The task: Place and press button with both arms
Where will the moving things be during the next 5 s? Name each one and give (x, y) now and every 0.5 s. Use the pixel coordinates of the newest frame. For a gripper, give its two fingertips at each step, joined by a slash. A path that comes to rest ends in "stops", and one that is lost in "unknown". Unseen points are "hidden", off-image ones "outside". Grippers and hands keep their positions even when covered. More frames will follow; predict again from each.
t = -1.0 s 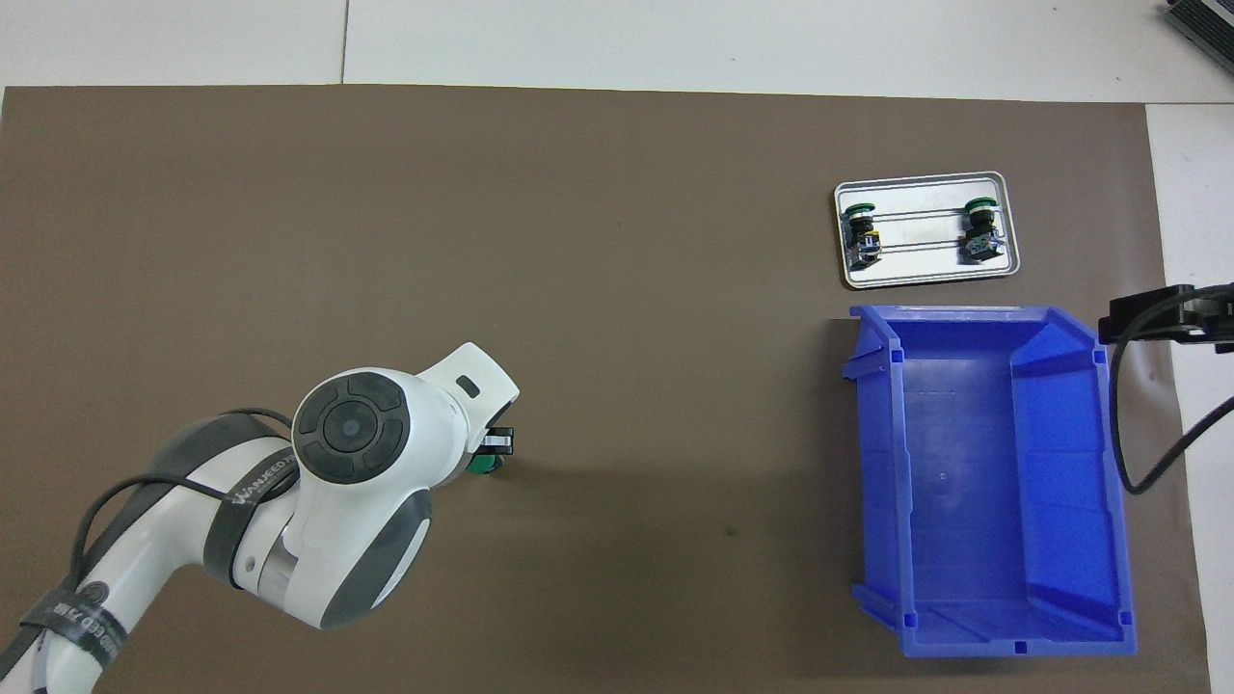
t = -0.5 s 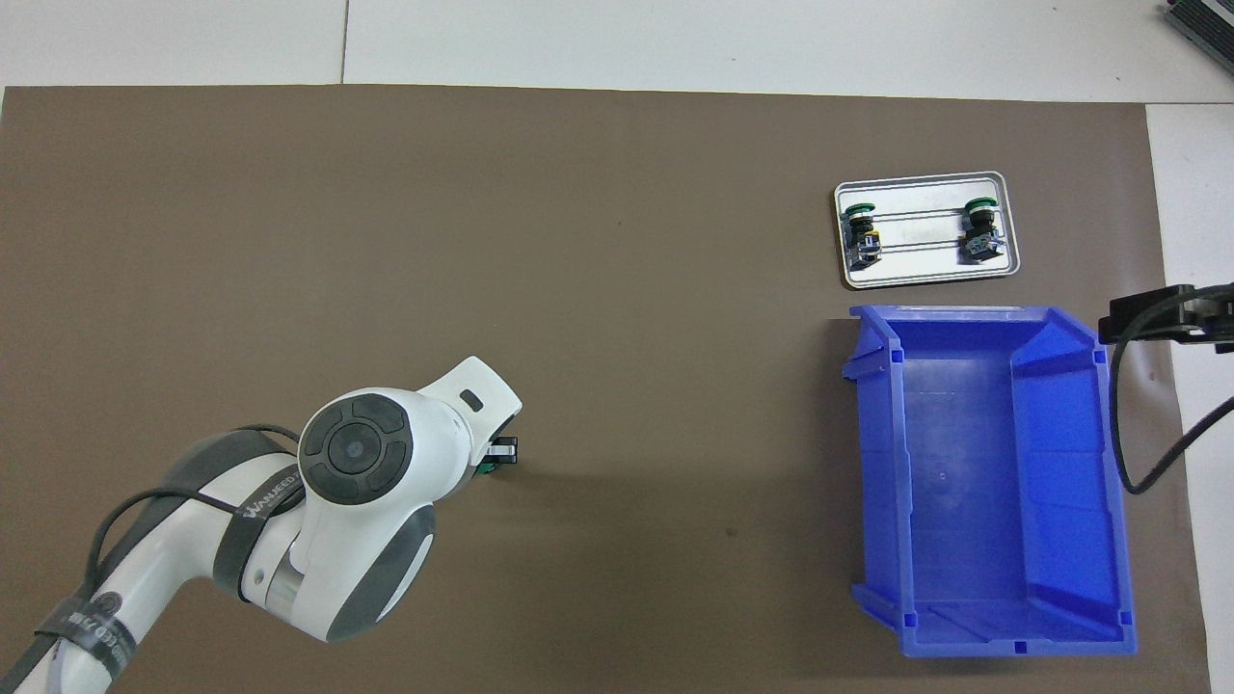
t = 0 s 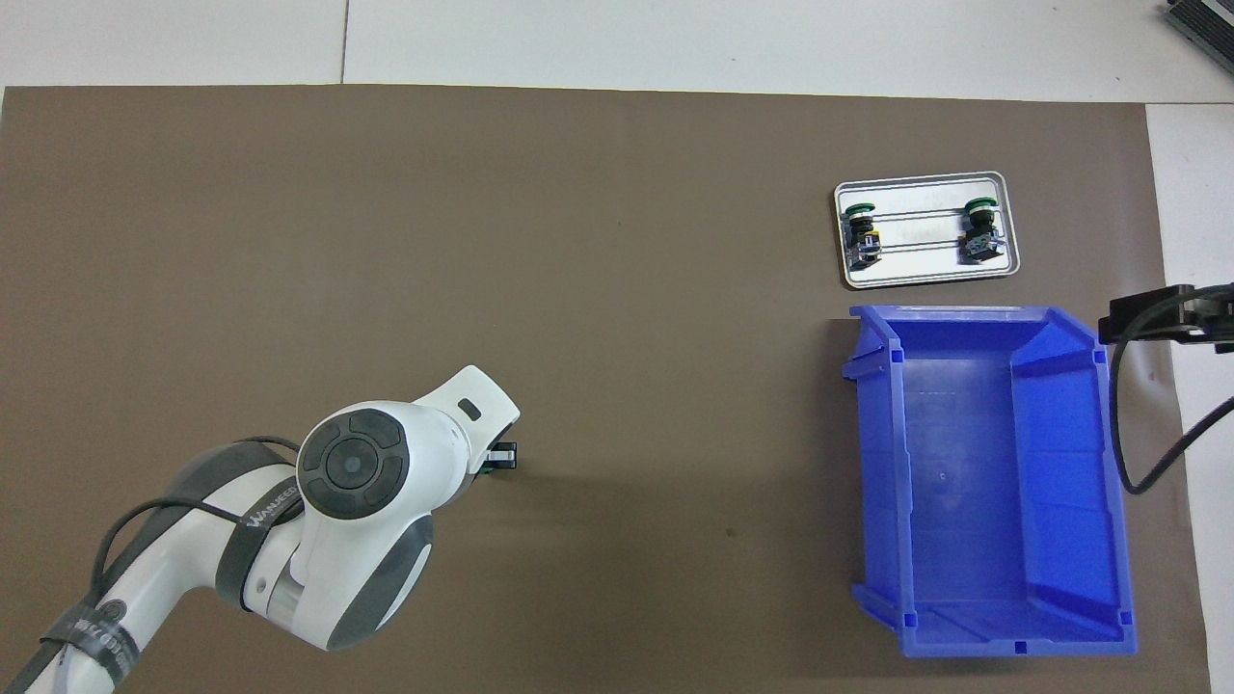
robot's left gripper: (474, 450)/(474, 450) (476, 452)/(475, 452) (476, 451)/(475, 451) (476, 451)/(476, 451) (475, 442)/(475, 442) (372, 381)/(371, 381) (148, 352)/(125, 352) (182, 344)/(74, 339) (159, 349)/(50, 350) stops
robot's right gripper: (1218, 339)/(1109, 331) (1218, 339)/(1109, 331) (1218, 339)/(1109, 331) (1070, 340)/(974, 343) (1017, 350)/(920, 361) (1006, 341)/(909, 347) (768, 373)/(670, 366) (578, 411)/(495, 411) (539, 437)/(465, 449) (522, 450)/(453, 465) (507, 449)/(472, 457)

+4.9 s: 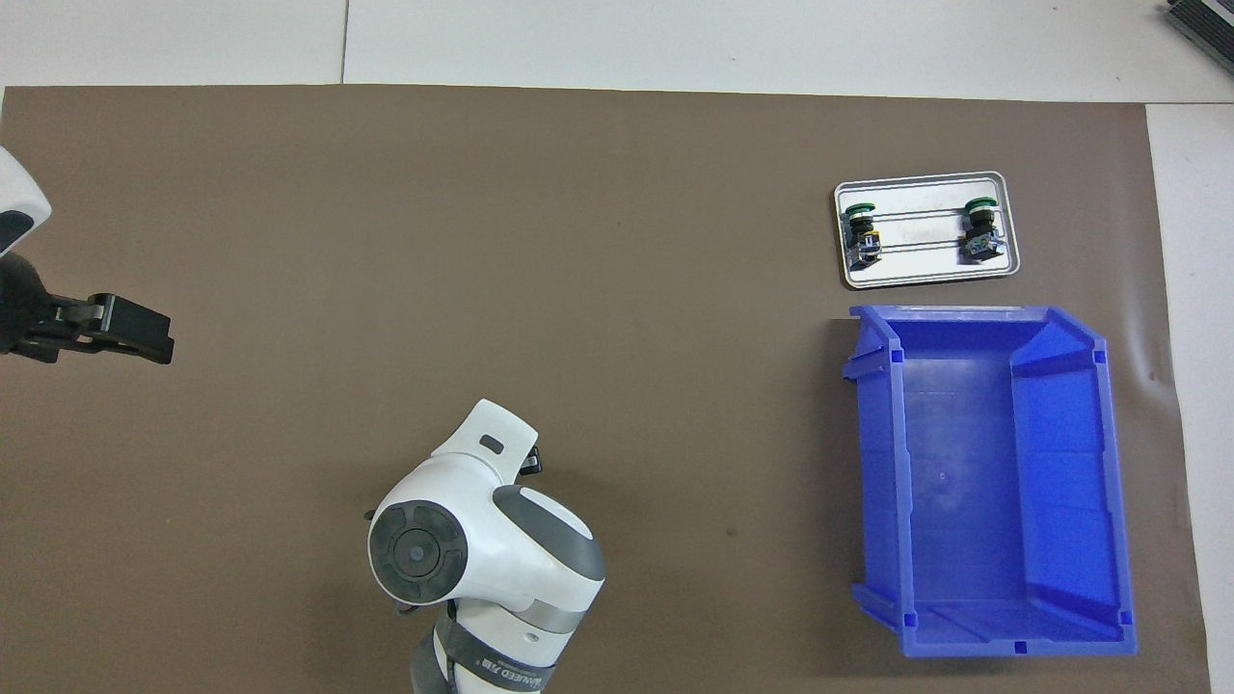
green push button: hidden hidden hidden (999, 299) (977, 352) (964, 384) (962, 392) stops
robot's right gripper: (512, 448)/(467, 458) (509, 444)/(479, 451) (732, 301)/(695, 301) (1012, 285)/(972, 290) (990, 372)/(956, 376) (974, 394)/(943, 397) (1043, 367)/(963, 372) (1139, 328)/(1043, 327) outside/(1190, 305) outside/(1130, 309) (1204, 318)/(1094, 316)

